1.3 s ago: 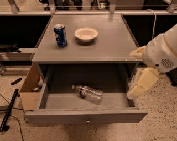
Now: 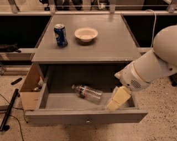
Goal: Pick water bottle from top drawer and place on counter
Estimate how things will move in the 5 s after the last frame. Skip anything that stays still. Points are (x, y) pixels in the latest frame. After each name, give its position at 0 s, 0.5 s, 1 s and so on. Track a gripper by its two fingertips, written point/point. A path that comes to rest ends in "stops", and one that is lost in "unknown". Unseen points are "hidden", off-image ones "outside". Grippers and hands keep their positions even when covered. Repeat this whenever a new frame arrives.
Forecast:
robot gripper with yellow fingers: (107, 109)/(115, 75) (104, 109)/(112, 75) (98, 106)/(108, 74) (93, 106)/(104, 77) (88, 104)/(100, 77) (89, 100)/(101, 75) (91, 99)/(103, 74) (89, 100)/(101, 75) (88, 102)/(99, 78) (88, 102)/(97, 83) (88, 101)/(95, 87)

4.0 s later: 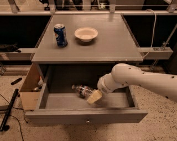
clear plastic water bottle: (88, 93) (88, 94) (88, 94) (87, 94) (87, 94) (88, 93) (93, 91) (98, 87) (105, 82) (112, 76) (117, 64)
robot gripper with yellow fingers: (88, 102)/(99, 78) (88, 102)/(97, 83) (88, 101)/(95, 87) (88, 101)/(93, 91) (88, 100)/(91, 92) (90, 99)/(93, 92) (95, 97)/(97, 90) (100, 94)/(103, 87) (110, 91)/(113, 82) (118, 85)/(121, 75) (125, 73)/(127, 63)

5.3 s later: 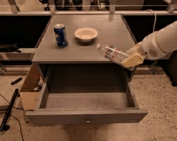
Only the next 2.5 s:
clear plastic water bottle: (116, 56) (112, 49) (109, 47) (109, 47) (109, 48) (108, 50)
robot gripper with yellow fingers: (122, 64)/(125, 54) (117, 55)/(120, 47) (114, 51)/(116, 44) (114, 51)/(116, 44) (114, 52)/(119, 42) (115, 55)/(122, 38)

